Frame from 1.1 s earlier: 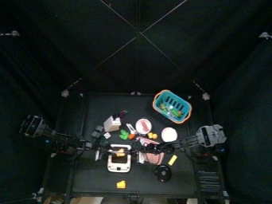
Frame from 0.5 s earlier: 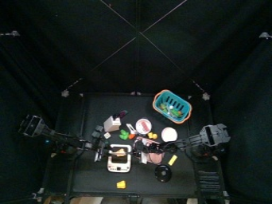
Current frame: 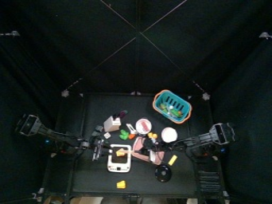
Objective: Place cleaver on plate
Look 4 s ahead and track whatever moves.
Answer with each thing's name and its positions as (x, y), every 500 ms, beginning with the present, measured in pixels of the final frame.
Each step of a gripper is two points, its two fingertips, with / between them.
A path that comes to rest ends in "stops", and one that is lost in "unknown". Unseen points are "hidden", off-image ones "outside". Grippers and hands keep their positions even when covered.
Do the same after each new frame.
toy cleaver with white blade: (130, 152) (142, 149) (144, 145) (145, 142) (146, 143) (147, 143) (147, 144) stops
right gripper: (136, 151)/(135, 153) (147, 148)/(146, 150) (149, 145)/(148, 147) (150, 142)/(149, 144) (151, 143)/(150, 145) (152, 143)/(151, 145) (152, 143)/(151, 146) (154, 142)/(151, 147) (154, 142)/(151, 148)

